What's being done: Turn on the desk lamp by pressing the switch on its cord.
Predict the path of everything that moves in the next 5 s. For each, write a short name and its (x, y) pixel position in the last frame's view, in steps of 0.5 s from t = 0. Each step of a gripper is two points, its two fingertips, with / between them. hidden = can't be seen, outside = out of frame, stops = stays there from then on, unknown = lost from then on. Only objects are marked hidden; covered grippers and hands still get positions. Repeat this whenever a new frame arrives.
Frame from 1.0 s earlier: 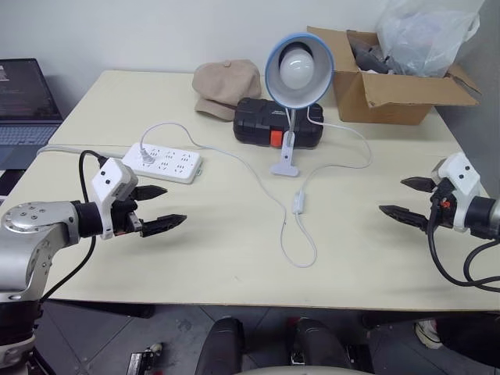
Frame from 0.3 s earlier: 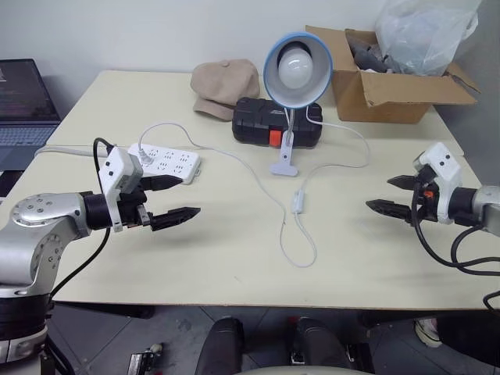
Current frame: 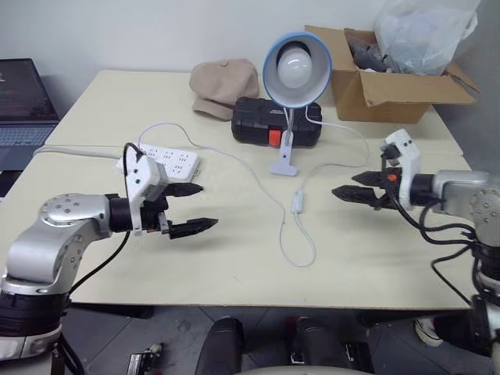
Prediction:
white inline cord switch: (296, 202) (296, 202) (296, 202) (292, 202) (296, 201) (296, 190) (291, 171) (287, 179) stops
left gripper: (204, 188)/(218, 220) (222, 195)/(234, 228) (227, 198)/(237, 232) (226, 199)/(237, 233) (225, 200)/(236, 233) (236, 184)/(249, 213) (270, 173)/(282, 191) (286, 178)/(290, 180) (288, 184)/(291, 186) (294, 184)/(294, 187) (296, 184)/(295, 187)
right gripper: (352, 178)/(331, 191) (298, 188)/(293, 191) (287, 187)/(284, 188) (282, 186)/(280, 187) (288, 187)/(286, 188) (291, 175)/(289, 175) (287, 155)/(286, 153) (282, 161)/(280, 159) stops

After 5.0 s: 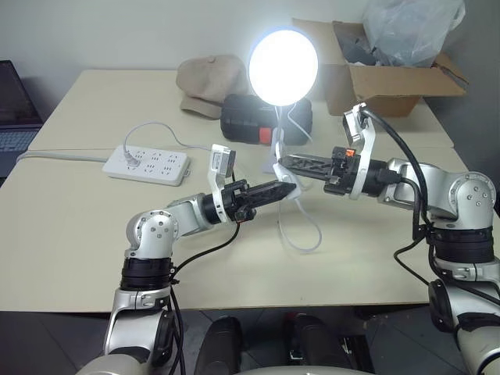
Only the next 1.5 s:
white inline cord switch: (287, 180) (289, 181) (288, 203) (284, 201)
left gripper: (296, 184)/(295, 187) (266, 206)/(272, 220) (245, 209)/(255, 243) (240, 206)/(252, 241)
right gripper: (280, 162)/(278, 161) (284, 163)/(282, 162) (285, 187)/(282, 186) (291, 177)/(288, 178)

